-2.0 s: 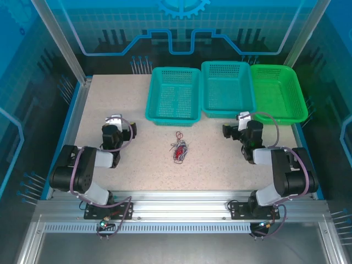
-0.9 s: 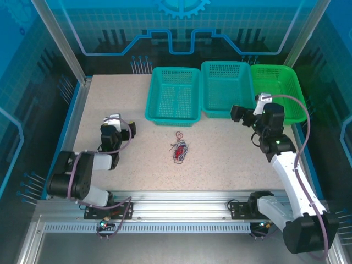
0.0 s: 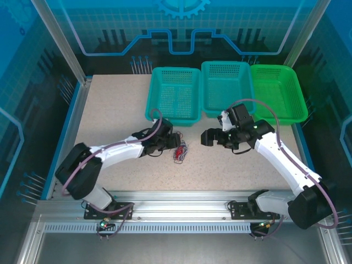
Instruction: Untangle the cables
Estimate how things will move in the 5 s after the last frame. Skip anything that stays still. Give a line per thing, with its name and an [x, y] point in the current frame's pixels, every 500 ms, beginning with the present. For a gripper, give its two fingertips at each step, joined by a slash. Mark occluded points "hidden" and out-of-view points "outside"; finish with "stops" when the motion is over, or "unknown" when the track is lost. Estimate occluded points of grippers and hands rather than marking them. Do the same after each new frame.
tangled bundle of thin cables: [180, 149] [187, 152] [196, 160] [195, 160] [195, 160] [195, 160] [197, 146] [196, 148] [201, 146] [213, 145] [224, 150]
coiled red cable: [179, 152] [186, 156] [195, 164] [195, 164] [195, 164] [195, 165] [201, 155] [201, 158] [206, 157] [220, 155] [228, 159]
long dark cable: [179, 151] [186, 155] [195, 162] [194, 162] [194, 162] [194, 162] [197, 148] [197, 150] [203, 149] [217, 148] [226, 151]
robot's left gripper: [168, 142]/[177, 140] [184, 146]/[185, 146] [185, 153]/[191, 149] [163, 143]/[171, 142] [156, 146]/[166, 146] [156, 144]/[167, 147] [160, 141]/[169, 152] [176, 136]/[181, 147] [183, 142]/[183, 143] [181, 142]/[181, 142] [174, 137]/[174, 137]
robot's right gripper: [203, 141]/[220, 144] [198, 145]/[216, 147] [190, 153]/[206, 151] [172, 151]/[185, 146] [196, 155]/[213, 153] [190, 162]/[202, 160] [195, 148]/[198, 146] [193, 149]/[196, 147] [196, 145]/[200, 144] [218, 146]/[221, 147] [234, 151]/[237, 154]

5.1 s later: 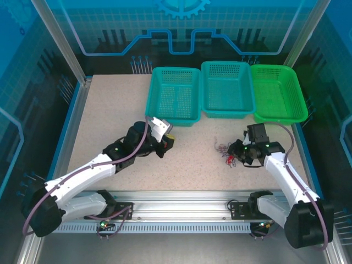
tangled bundle of thin cables: [227, 152] [206, 136] [198, 135] [205, 133] hidden [176, 158] [174, 161] [172, 163] stops
coiled red cable: [230, 160] [214, 146] [209, 145] [215, 142] hidden [184, 154] [183, 156] stops
long dark cable: [227, 152] [208, 138] [202, 137] [209, 135] hidden [175, 156] [172, 160] [169, 163] stops
robot's left gripper: [175, 139]/[175, 139] [176, 134]/[184, 145] [175, 133]/[181, 145] [176, 139]/[177, 140] [168, 143]/[168, 144] [161, 157]/[165, 159] [141, 152]/[151, 153] [137, 166]/[145, 161] [145, 177]/[152, 167] [147, 177]/[150, 172] [147, 183]/[153, 174]
robot's right gripper: [229, 152]/[233, 154] [208, 136]/[211, 136] [201, 135]/[204, 134] [217, 132]/[222, 132] [214, 137]/[223, 139] [198, 150]/[208, 149] [179, 153]/[189, 149] [165, 162]/[174, 157] stops

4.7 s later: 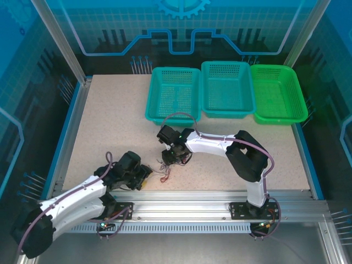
tangled bundle of thin cables: [172, 163] [172, 163] [175, 164] [202, 157] [204, 151] [199, 147] [196, 147] [196, 148] [196, 147] [197, 146] [201, 145]
coiled red cable: [184, 158] [184, 158] [189, 160] [215, 159] [217, 157] [213, 155] stops
long dark cable: [170, 163] [170, 163] [174, 162] [202, 156] [204, 150] [199, 147] [197, 146] [196, 147] [196, 146] stops
robot's left gripper: [146, 181]/[151, 174] [148, 183]/[152, 178] [155, 170]/[155, 170] [142, 155]/[142, 155] [177, 140]/[184, 146] [184, 137]/[189, 147] [182, 141]/[183, 153] [178, 143]/[179, 153] [179, 147]/[180, 157] [180, 147]/[180, 153] [180, 148]/[180, 148]
robot's right gripper: [168, 161]/[173, 158] [168, 162]/[173, 159] [171, 161]/[176, 159] [208, 152]/[212, 153] [205, 146]/[205, 146] [201, 142]/[201, 142] [197, 140]/[197, 140] [198, 141]/[198, 141] [197, 140]/[198, 140] [198, 140]/[198, 140] [201, 139]/[201, 139]

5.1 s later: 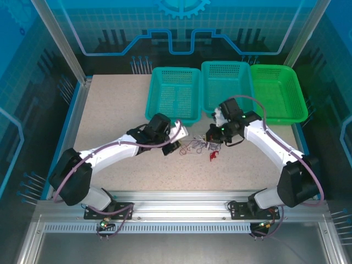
tangled bundle of thin cables: [201, 145] [232, 152] [237, 156] [237, 155] [235, 154] [229, 149] [220, 144] [211, 138] [205, 138] stops
long dark cable: [199, 145] [206, 140] [198, 138] [189, 139] [183, 140] [180, 142] [178, 144] [176, 146] [176, 152] [178, 157] [175, 154]
robot's left gripper: [179, 143]/[179, 143] [166, 128]/[166, 128] [143, 118]/[143, 118] [126, 121]/[126, 121] [140, 127]/[140, 127] [129, 140]/[135, 140] [144, 130]/[155, 137] [167, 130]/[172, 144] [183, 133]/[187, 147] [194, 141]/[194, 154] [193, 142]/[194, 155]
robot's right gripper: [207, 140]/[207, 140] [240, 151]/[240, 152] [254, 155]/[256, 156] [262, 157]/[262, 158] [218, 142]/[233, 143] [218, 154]/[232, 153] [219, 140]/[220, 140] [213, 130]/[213, 130] [208, 133]/[208, 133] stops

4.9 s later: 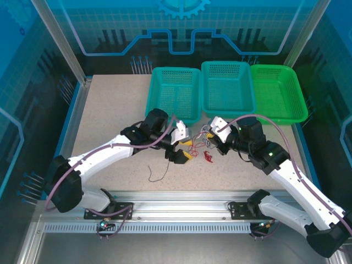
tangled bundle of thin cables: [204, 139] [210, 134] [215, 129] [211, 135] [198, 148] [202, 147] [206, 145] [207, 146] [207, 147] [206, 144] [214, 141]
long dark cable: [175, 156] [176, 148] [177, 140] [176, 141] [173, 149] [172, 148] [170, 148] [172, 149] [173, 150] [175, 147] [177, 140]
robot's left gripper: [192, 145]/[192, 158] [196, 141]/[196, 141] [180, 124]/[180, 124] [170, 121]/[171, 121] [177, 137]/[177, 137] [175, 137]/[176, 138] [155, 143]/[155, 143] [181, 139]/[186, 151] [184, 126]/[188, 139] [195, 131]/[197, 139] [193, 111]/[193, 111]
robot's right gripper: [208, 134]/[208, 134] [211, 133]/[211, 132] [252, 122]/[252, 122] [258, 130]/[259, 130] [209, 140]/[223, 140] [194, 148]/[198, 147] [220, 144]/[220, 144] [210, 139]/[210, 139] [210, 140]/[210, 140] [209, 140]/[209, 140] [228, 144]/[229, 144]

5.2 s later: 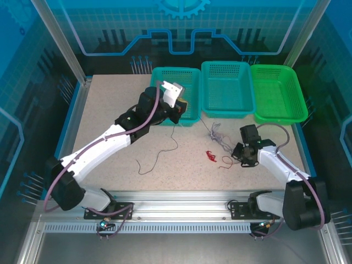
tangled bundle of thin cables: [222, 142] [223, 142] [223, 143] [217, 144] [210, 146] [207, 146] [221, 139] [230, 136] [235, 139] [244, 144] [237, 144]
long dark cable: [179, 137] [176, 124] [165, 120] [166, 125] [167, 131] [166, 133] [155, 124] [145, 113] [141, 96] [136, 95] [145, 99]
robot's left gripper: [186, 103]/[186, 103] [157, 81]/[157, 81] [135, 86]/[136, 86] [162, 100]/[163, 100] [162, 99]/[162, 99] [159, 100]/[159, 100] [137, 94]/[138, 94] [108, 75]/[108, 75] [88, 39]/[89, 39] [58, 35]/[59, 35] [108, 46]/[108, 46]
robot's right gripper: [238, 157]/[239, 157] [249, 165]/[249, 165] [252, 161]/[253, 161] [221, 139]/[230, 140] [183, 140]/[190, 136] [178, 139]/[182, 137] [197, 142]/[198, 142] [230, 144]/[230, 144] [238, 149]/[238, 149] [255, 156]/[255, 156] [226, 133]/[238, 134]

